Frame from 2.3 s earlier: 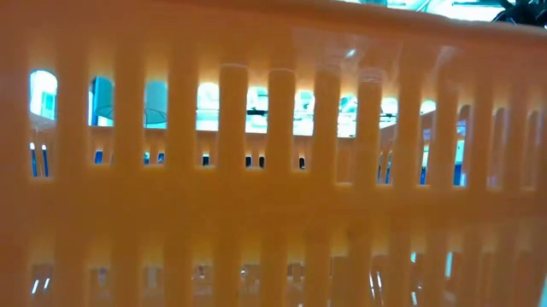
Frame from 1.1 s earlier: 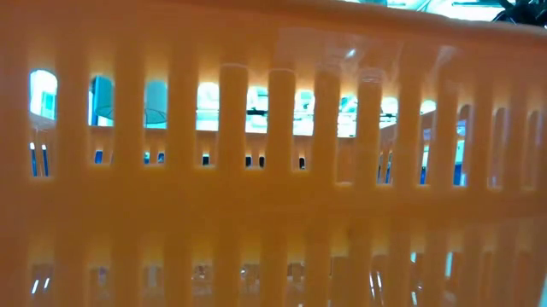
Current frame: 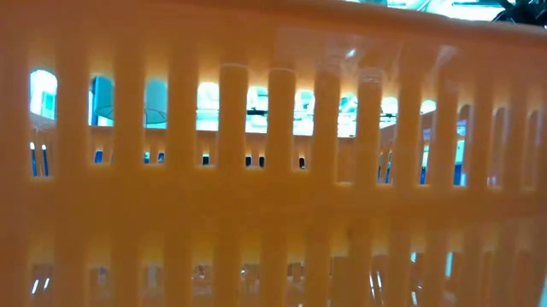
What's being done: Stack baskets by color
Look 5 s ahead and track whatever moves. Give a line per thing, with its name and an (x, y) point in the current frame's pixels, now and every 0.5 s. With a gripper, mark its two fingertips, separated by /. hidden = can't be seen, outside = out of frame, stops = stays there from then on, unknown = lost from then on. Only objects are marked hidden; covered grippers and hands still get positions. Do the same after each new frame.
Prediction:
black slotted basket: hidden hidden hidden hidden hidden hidden hidden hidden hidden (254, 93) (258, 111)
left gripper: outside outside outside outside outside outside outside outside outside (204, 101)/(213, 97) (209, 118)/(218, 114)

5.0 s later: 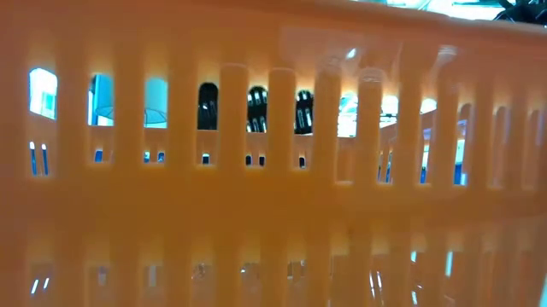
black slotted basket: (258, 111) (261, 129) (263, 144) hidden hidden hidden hidden hidden hidden hidden hidden
left gripper: (209, 118)/(218, 114) (212, 133)/(221, 130) (215, 145)/(225, 142) (223, 138)/(240, 137) outside outside outside (155, 89)/(159, 89) stops

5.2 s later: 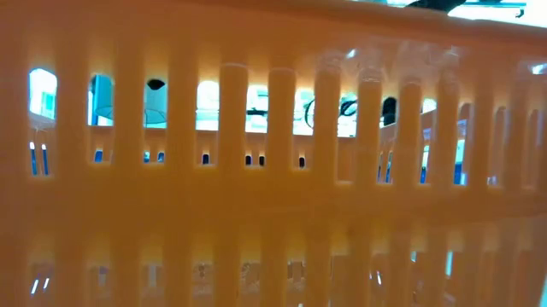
right gripper: (380, 162)/(402, 162) (372, 175)/(393, 175) (374, 177)/(389, 177) (393, 166)/(408, 166) outside outside outside outside outside outside outside

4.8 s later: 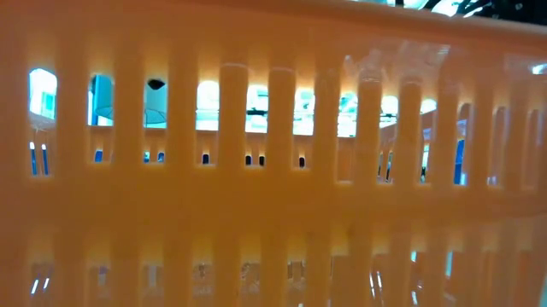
left gripper: (154, 90)/(158, 90) (154, 90)/(158, 90) (154, 90)/(158, 90) (154, 90)/(158, 90) (155, 92)/(160, 91) (156, 96)/(162, 93) (161, 107)/(172, 103) (154, 131)/(172, 126) (124, 143)/(147, 140) (111, 148)/(135, 146) (109, 152)/(129, 150)

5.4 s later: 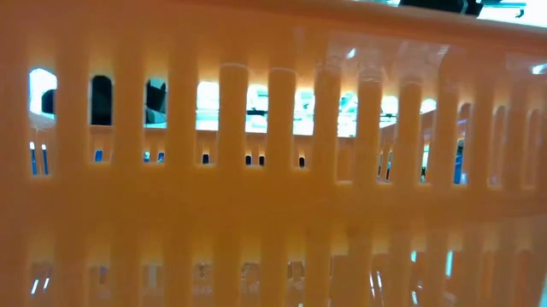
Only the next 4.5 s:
orange slotted basket: hidden hidden hidden (159, 149) (164, 124) (170, 100) (175, 75) (187, 65) (202, 90) (209, 95)
left gripper: (114, 153)/(124, 151) (115, 147)/(125, 146) (117, 142)/(126, 140) (118, 136)/(127, 135) (123, 118)/(132, 115) (129, 99)/(137, 96) (134, 80)/(143, 77) (144, 67)/(152, 64) (150, 79)/(158, 77) (156, 84)/(163, 83)

